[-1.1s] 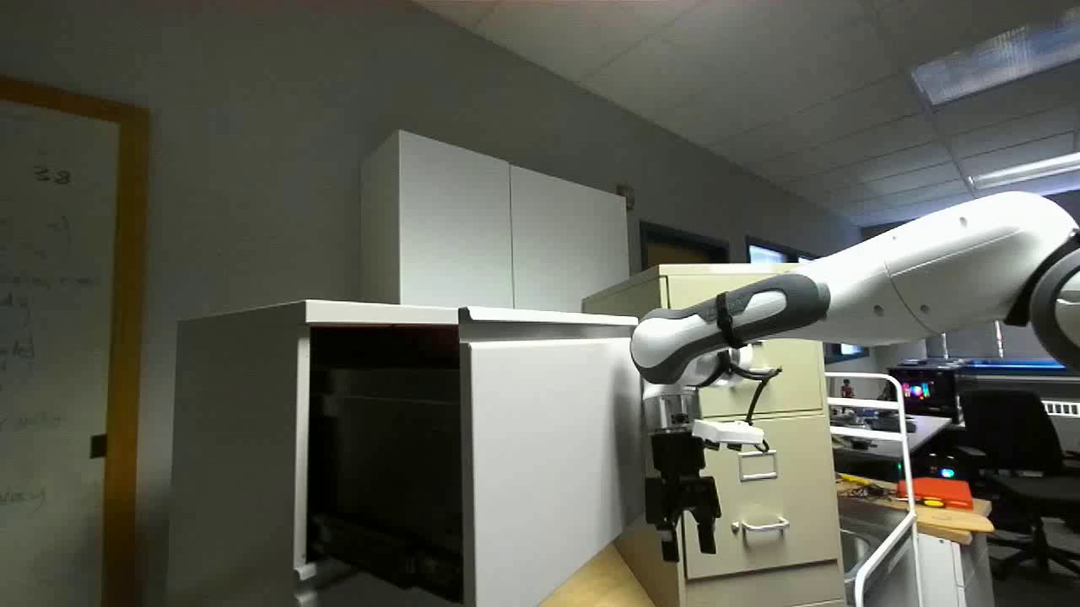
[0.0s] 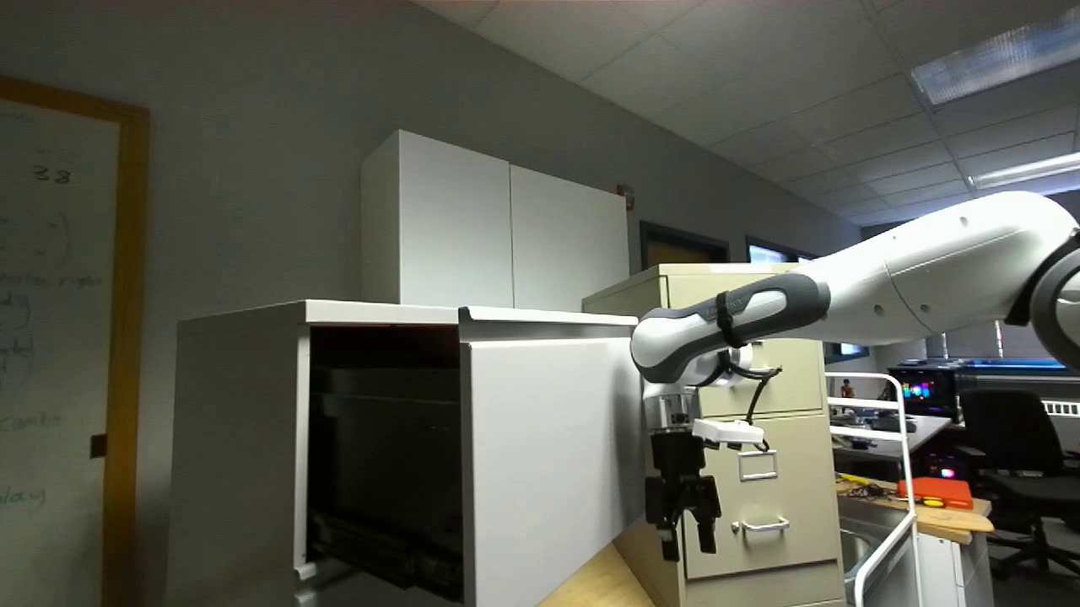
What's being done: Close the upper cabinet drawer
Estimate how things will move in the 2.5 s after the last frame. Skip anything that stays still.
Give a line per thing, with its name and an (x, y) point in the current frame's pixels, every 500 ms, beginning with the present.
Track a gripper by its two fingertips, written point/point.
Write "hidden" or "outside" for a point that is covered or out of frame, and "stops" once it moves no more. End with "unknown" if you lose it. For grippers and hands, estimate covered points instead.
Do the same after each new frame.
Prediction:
white cabinet drawer: (484, 452) (484, 452) (484, 452) (472, 450) (447, 446) (423, 441)
robot gripper: (672, 560)/(709, 551) (666, 525)/(698, 518) (653, 459)/(670, 457) (612, 422)/(621, 427) (563, 414)/(572, 420) (513, 403)/(521, 409)

